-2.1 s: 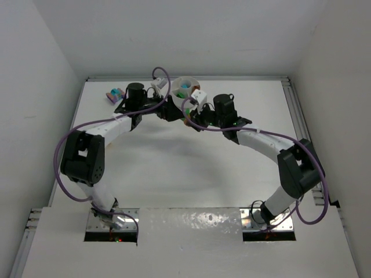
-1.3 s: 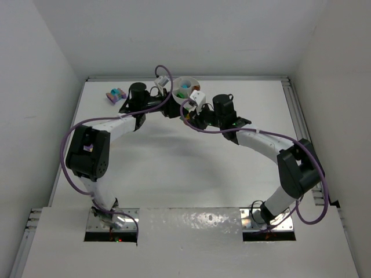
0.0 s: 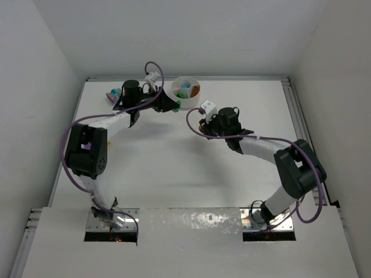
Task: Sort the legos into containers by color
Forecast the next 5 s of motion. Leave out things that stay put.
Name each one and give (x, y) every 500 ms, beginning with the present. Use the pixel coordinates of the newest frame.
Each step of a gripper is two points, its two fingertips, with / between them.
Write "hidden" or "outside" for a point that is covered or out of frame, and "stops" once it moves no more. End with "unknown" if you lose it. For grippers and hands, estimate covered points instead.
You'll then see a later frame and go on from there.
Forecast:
green lego brick: (177, 106) (179, 91) stops
orange-yellow lego brick: (201, 126) (203, 126) hidden hidden hidden hidden (210, 129) (203, 121) (194, 119) (188, 120) (187, 120)
brown lego brick: (202, 129) (204, 128) hidden hidden hidden hidden (210, 131) (203, 125) (194, 123) (190, 123) (190, 123)
robot's left gripper: (176, 104)/(179, 105) (176, 89)/(180, 89) (173, 90)/(178, 92) (175, 87)/(179, 89) (177, 89)/(182, 90) (175, 88)/(185, 92) (178, 82)/(193, 90) (172, 82)/(177, 91) (187, 120)/(186, 135) (188, 121)/(188, 129) (188, 123)/(187, 130)
robot's right gripper: (201, 129)/(205, 125) (204, 126)/(208, 123) (206, 130)/(210, 127) (209, 133)/(213, 129) (213, 132)/(217, 129) (213, 131)/(217, 128) (211, 129)/(215, 126) (206, 122)/(210, 118) (187, 123)/(190, 118) (185, 125)/(187, 119) (185, 126)/(187, 120)

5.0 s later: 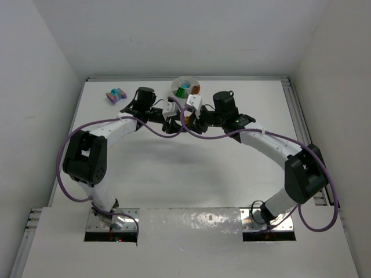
orange-yellow lego brick: (187, 120) (187, 119) (187, 118) (187, 117) (187, 118) (187, 120) (182, 113) (178, 102) (174, 85) (170, 70) (177, 74)
robot's left gripper: (188, 123)/(187, 130) (186, 123)/(186, 129) (187, 119)/(186, 130) (188, 121)/(187, 126) (186, 121)/(186, 126) (185, 123)/(185, 128) (182, 118)/(182, 123) (175, 97)/(177, 101) (165, 75)/(168, 78) (169, 77)/(172, 79) (174, 80)/(178, 81)
robot's right gripper: (185, 126)/(187, 120) (184, 125)/(186, 119) (185, 125)/(186, 119) (184, 123)/(186, 117) (186, 134)/(191, 117) (191, 127)/(193, 122) (197, 127)/(200, 123) (209, 127)/(213, 124) (206, 119)/(210, 116) (203, 114)/(207, 112) (202, 112)/(206, 110)

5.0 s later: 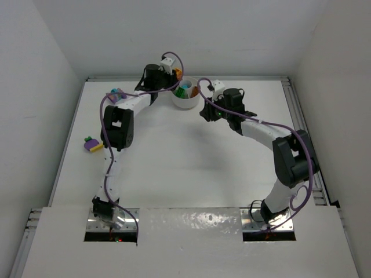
orange-yellow lego brick: (177, 74) (177, 74) (178, 75) (179, 76) (180, 77) (180, 75) (180, 69) (179, 64) (177, 65) (176, 66) (175, 69)
robot's left gripper: (174, 80)/(178, 81) (174, 82)/(178, 83) (174, 82)/(178, 83) (174, 82)/(178, 85) (174, 82)/(178, 85) (174, 80)/(178, 83) (174, 76)/(178, 78) (172, 67)/(176, 69) (172, 66)/(176, 69) (168, 70)/(172, 72) (167, 76)/(171, 77)
robot's right gripper: (202, 112)/(206, 110) (203, 112)/(207, 110) (203, 113)/(207, 111) (204, 112)/(208, 110) (205, 112)/(209, 110) (205, 112)/(209, 110) (206, 111)/(210, 108) (204, 99)/(208, 97) (205, 101)/(209, 99) (210, 110)/(215, 108) (209, 113)/(214, 111)

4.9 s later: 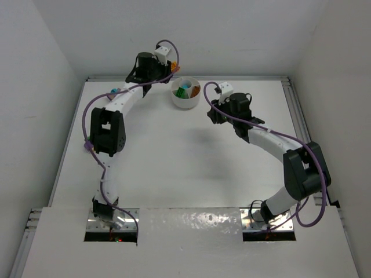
orange-yellow lego brick: (174, 67) (176, 75) (178, 76) (177, 82) (176, 87) stops
robot's left gripper: (167, 72)/(171, 74) (169, 80)/(173, 82) (171, 81)/(175, 82) (171, 81)/(176, 83) (171, 80)/(177, 83) (160, 67)/(168, 70) (132, 78)/(140, 80) (132, 85)/(140, 87) stops
robot's right gripper: (210, 113)/(214, 111) (209, 113)/(213, 111) (209, 114)/(214, 113) (209, 115)/(214, 113) (210, 113)/(215, 111) (204, 59)/(209, 59) (199, 61)/(202, 64) (192, 69)/(196, 71) (191, 75)/(195, 77) stops

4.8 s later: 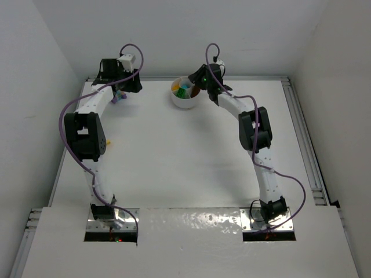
robot's left gripper: (132, 85)/(140, 87) (133, 85)/(140, 87) (133, 85)/(141, 86) (132, 84)/(140, 85) (108, 81)/(124, 84) (85, 118)/(95, 120) (71, 137)/(87, 138) (79, 151)/(95, 153) (82, 149)/(97, 149) (79, 149)/(94, 143) (85, 151)/(97, 141)
robot's right gripper: (191, 77)/(195, 79) (191, 77)/(195, 79) (190, 77)/(195, 80) (188, 78)/(194, 80) (188, 55)/(198, 57) (184, 74)/(195, 72) (165, 98)/(174, 94) (166, 103)/(175, 98) stops

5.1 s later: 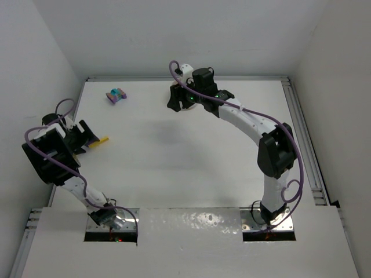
purple, green and yellow lego stack: (94, 141) (97, 138) (98, 138) (99, 138) (100, 138) (100, 137) hidden hidden (142, 125) (147, 113) (164, 117)
robot's left gripper: (86, 150)/(98, 140) (82, 142)/(98, 132) (97, 123)/(112, 129) (108, 132)/(118, 142) (108, 135)/(113, 139) (111, 134)/(112, 135) (133, 106)/(134, 107) (148, 136)/(148, 137) (152, 139)/(152, 140) (158, 115)/(158, 117) (170, 108)/(170, 109)
robot's right gripper: (169, 104)/(178, 99) (169, 106)/(178, 100) (174, 113)/(183, 106) (176, 117)/(185, 110) (176, 116)/(186, 109) (179, 114)/(189, 108) (201, 93)/(214, 92) (177, 85)/(190, 84) (149, 104)/(160, 101) (174, 107)/(179, 101) (181, 115)/(184, 109)

